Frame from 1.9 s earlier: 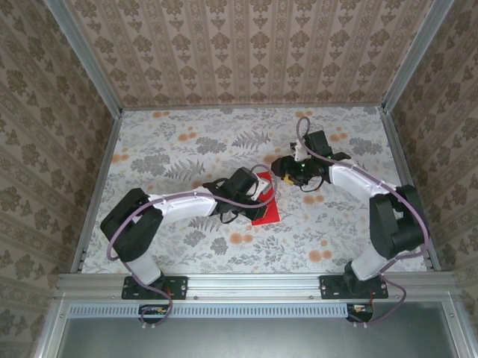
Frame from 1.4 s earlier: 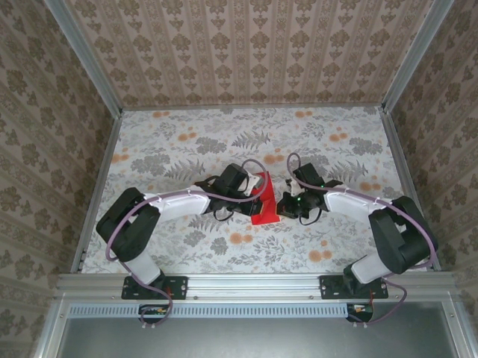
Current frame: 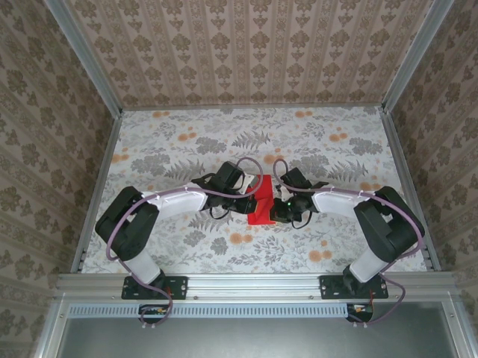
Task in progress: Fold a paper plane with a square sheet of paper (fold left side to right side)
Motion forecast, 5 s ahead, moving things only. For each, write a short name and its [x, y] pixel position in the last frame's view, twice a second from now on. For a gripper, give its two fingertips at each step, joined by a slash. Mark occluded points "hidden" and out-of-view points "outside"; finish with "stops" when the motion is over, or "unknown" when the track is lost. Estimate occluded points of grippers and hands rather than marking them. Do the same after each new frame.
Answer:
robot's right gripper: [271, 219]/[271, 219] [272, 221]/[272, 221] [272, 221]/[272, 221] [272, 221]/[272, 221] [272, 221]/[272, 221] [272, 221]/[272, 221] [271, 221]/[271, 221] [271, 221]/[271, 221] [271, 221]/[271, 221] [272, 217]/[272, 217] [260, 204]/[261, 204]

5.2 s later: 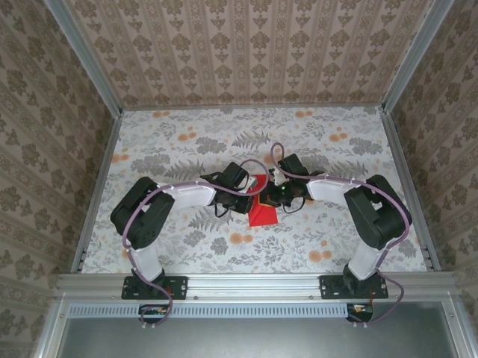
robot's left gripper: [248, 208]/[248, 208] [249, 208]/[249, 208] [249, 208]/[249, 208] [247, 201]/[250, 202] [259, 217]/[261, 217] [256, 221]/[257, 221] [254, 223]/[255, 223] [247, 230]/[247, 230] [255, 220]/[256, 220] [252, 223]/[253, 223] [252, 223]/[253, 223]
robot's right gripper: [259, 202]/[259, 202] [260, 206]/[260, 206] [263, 208]/[263, 208] [263, 208]/[264, 208] [264, 208]/[264, 208] [264, 209]/[264, 209] [264, 209]/[265, 209] [264, 210]/[264, 210] [264, 210]/[264, 210] [265, 209]/[265, 209] [260, 214]/[260, 214]

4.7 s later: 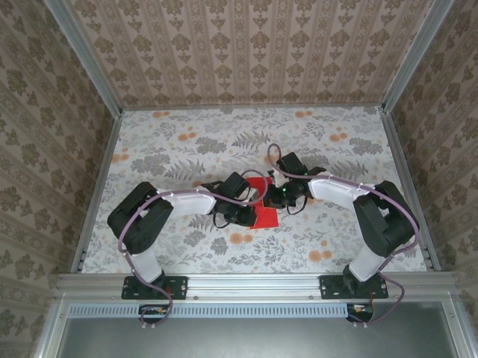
robot's right gripper: [264, 206]/[264, 206] [260, 218]/[260, 218] [260, 213]/[260, 213] [259, 214]/[259, 214] [264, 212]/[264, 212] [278, 200]/[278, 200] [267, 201]/[267, 201] [264, 210]/[264, 210] [272, 208]/[272, 208] [277, 205]/[277, 205] [277, 204]/[278, 204]

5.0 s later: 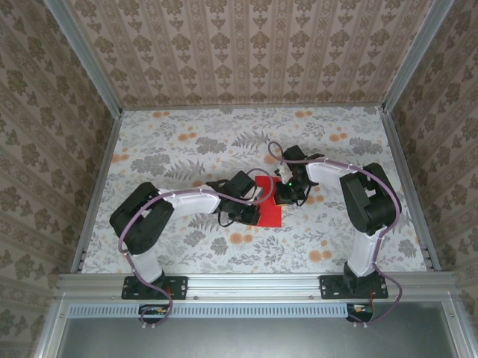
red paper sheet: [268, 201] [268, 201] [268, 201] [267, 201] [266, 201] [265, 201] [265, 201] [265, 201] [264, 200] [264, 198] [262, 165]
robot's left gripper: [255, 221]/[256, 221] [267, 215]/[267, 215] [263, 217]/[264, 218] [257, 223]/[257, 223] [249, 228]/[249, 228] [238, 212]/[244, 213] [252, 201]/[260, 201] [256, 201]/[257, 201] [253, 202]/[253, 202] [249, 201]/[254, 201] [220, 178]/[236, 175]
robot's right gripper: [277, 204]/[278, 204] [277, 204]/[278, 204] [277, 204]/[277, 204] [277, 205]/[277, 205] [275, 205]/[276, 205] [274, 195]/[279, 195] [277, 188]/[290, 191] [274, 192]/[289, 199] [266, 200]/[276, 205] [265, 201]/[266, 201] [271, 177]/[271, 177]

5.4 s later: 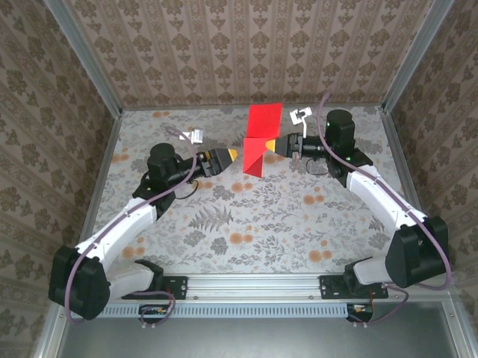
red paper sheet: [261, 139] [249, 135] [249, 137] [247, 163] [246, 184] [246, 196] [250, 199] [257, 198] stops
robot's left gripper: [225, 155]/[236, 153] [242, 145]/[245, 147] [243, 145]/[243, 145] [246, 162]/[246, 162] [236, 192]/[236, 192] [243, 198]/[244, 198] [257, 199]/[262, 199] [254, 189]/[268, 188] [232, 194]/[243, 190] [235, 197]/[246, 192] [237, 202]/[247, 197]
robot's right gripper: [266, 145]/[266, 145] [257, 143]/[257, 142] [257, 146]/[258, 146] [283, 148]/[295, 149] [316, 163]/[341, 172] [319, 165]/[344, 174] [316, 168]/[341, 176] [304, 173]/[326, 182] [270, 186]/[278, 189] [259, 174]/[266, 176] [261, 179]/[267, 180]

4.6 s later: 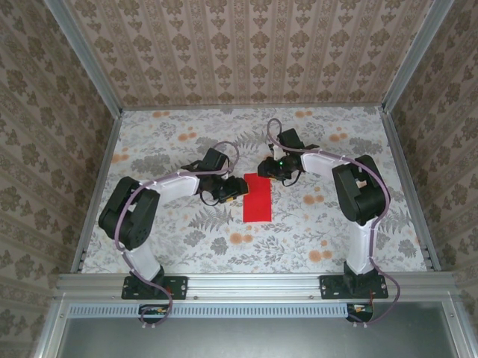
robot's left gripper: [235, 197]/[246, 193] [237, 203]/[248, 198] [241, 203]/[250, 199] [243, 204]/[250, 200] [247, 201]/[247, 201] [246, 200]/[246, 200] [246, 201]/[246, 201] [247, 201]/[247, 201] [238, 201]/[243, 198] [244, 185]/[246, 185] [251, 190]/[252, 190]
robot's right gripper: [259, 175]/[266, 176] [261, 179]/[267, 180] [260, 179]/[267, 180] [260, 179]/[267, 180] [258, 177]/[267, 179] [263, 185]/[280, 181] [251, 230]/[266, 214] [247, 222]/[253, 215] [252, 219]/[252, 219] stops

